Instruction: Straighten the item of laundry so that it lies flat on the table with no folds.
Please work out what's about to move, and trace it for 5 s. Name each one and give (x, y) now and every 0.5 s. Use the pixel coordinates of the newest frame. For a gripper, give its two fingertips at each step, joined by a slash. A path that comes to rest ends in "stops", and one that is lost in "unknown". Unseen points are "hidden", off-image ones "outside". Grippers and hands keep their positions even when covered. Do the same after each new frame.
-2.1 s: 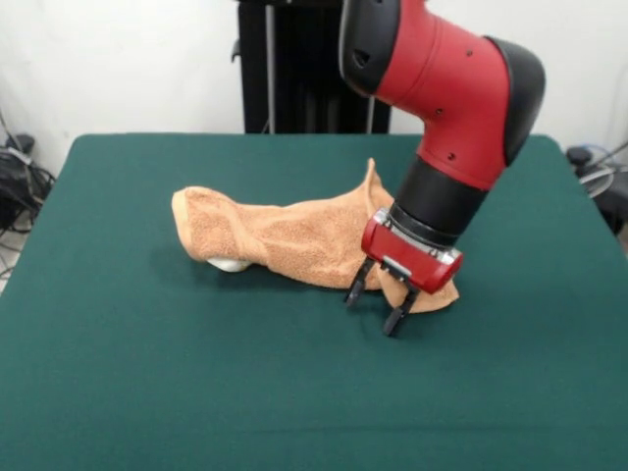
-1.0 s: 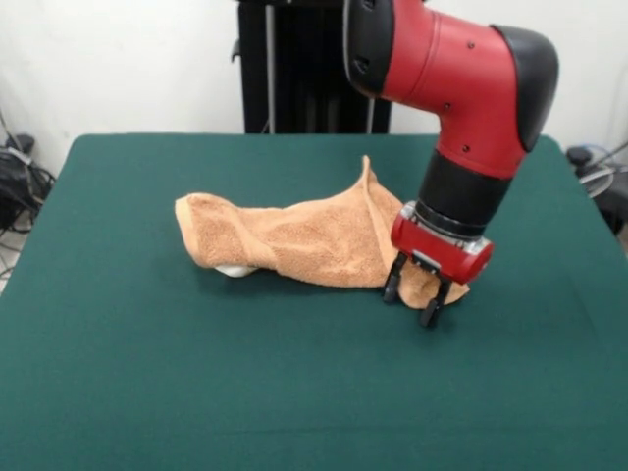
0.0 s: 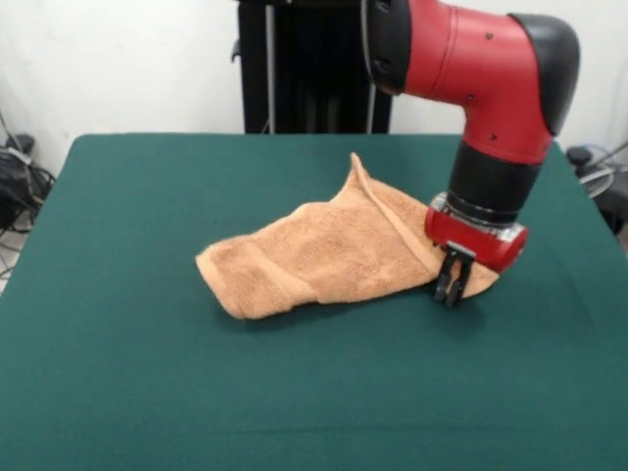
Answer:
orange towel: (347, 247) (373, 249) (422, 245) (460, 234) (468, 219) (472, 202) (489, 175) (504, 168) (504, 213) (517, 306) (572, 390)
red and black robot gripper: (440, 299)/(450, 306) (476, 264)/(490, 270) (522, 211)/(540, 217) (556, 170)/(575, 176) (549, 137)/(568, 142) (521, 80)/(543, 85) (516, 36)/(539, 40) outside outside (589, 76)/(623, 84) outside

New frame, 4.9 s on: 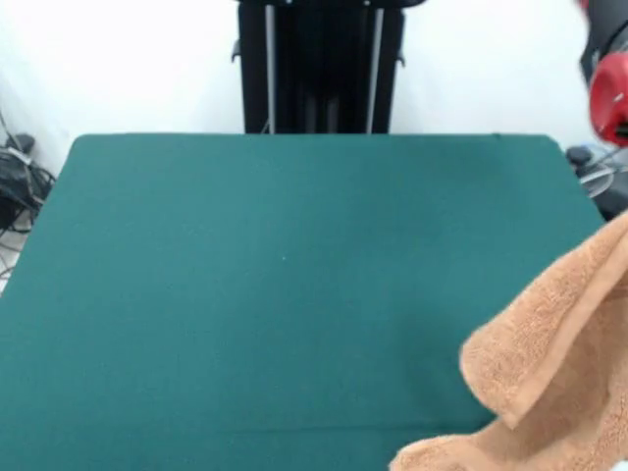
orange towel: (583, 392) (530, 378) (414, 349) (383, 345) (389, 359) (394, 355) (395, 349) (393, 343) (389, 335) stops
red and black robot gripper: outside (501, 243)/(530, 243) (291, 245)/(315, 247) (259, 249)/(280, 249) (316, 269)/(336, 267) (356, 248)/(376, 244) (362, 231)/(382, 226) (362, 215)/(381, 209) (351, 192)/(386, 184) (336, 171)/(396, 160) (332, 160)/(393, 149)

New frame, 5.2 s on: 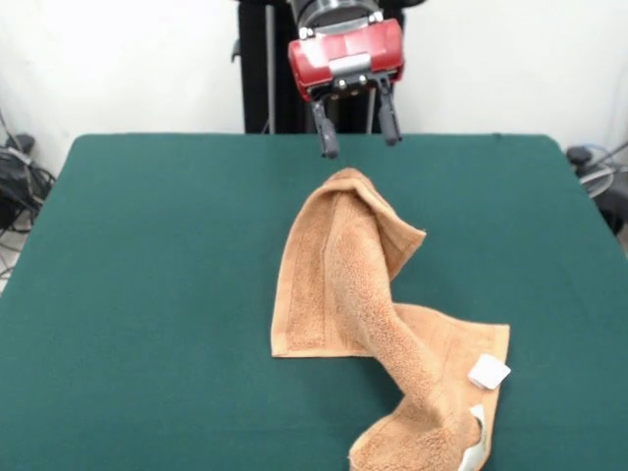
red and black robot gripper: (331, 156)/(392, 144) (306, 169)/(370, 167) (309, 194)/(377, 199) (373, 224)/(449, 224) (422, 236)/(504, 232) (468, 240)/(558, 234) (557, 258)/(607, 252) (577, 284)/(626, 282) (506, 298)/(591, 303) (457, 306)/(538, 316) (439, 315)/(514, 329)

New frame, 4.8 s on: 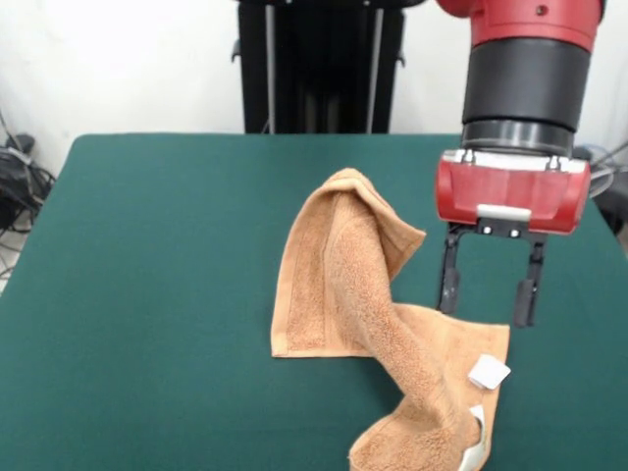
orange towel: (387, 332) (387, 332) (387, 332) (387, 332) (387, 332) (388, 332) (389, 332) (393, 332) (412, 335) (458, 333) (477, 334)
red and black robot gripper: (446, 314)/(523, 326) (430, 317)/(500, 334) (416, 330)/(481, 349) (413, 338)/(471, 361) (437, 348)/(490, 373) (462, 354)/(511, 378) (470, 354)/(516, 380) (478, 357)/(523, 384) (520, 359)/(567, 384) (589, 349)/(626, 373) (616, 333)/(626, 354)

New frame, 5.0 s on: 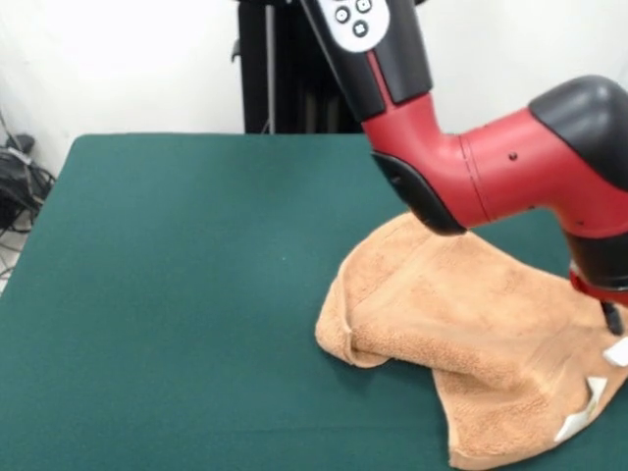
red and black robot gripper: (616, 333)/(626, 354) (625, 287)/(626, 307) (606, 232)/(626, 251) (591, 195)/(626, 213) (579, 189)/(625, 207) (543, 200)/(598, 219) (473, 204)/(525, 225) (422, 224)/(469, 248) (390, 259)/(433, 284) (375, 285)/(415, 308) (371, 295)/(410, 316)

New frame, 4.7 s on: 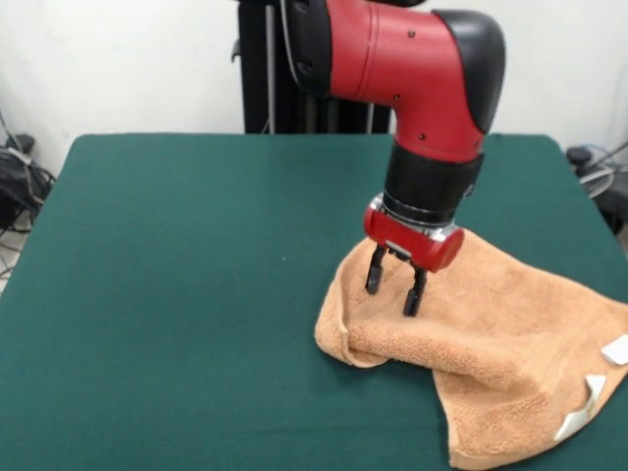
red and black robot gripper: (371, 292)/(409, 315) (371, 296)/(410, 317) (370, 295)/(407, 317) (372, 294)/(408, 314) (385, 281)/(420, 300) (434, 236)/(469, 254) (487, 180)/(522, 196) (491, 161)/(525, 179) (477, 180)/(512, 200) (457, 212)/(494, 234) (399, 245)/(436, 268)

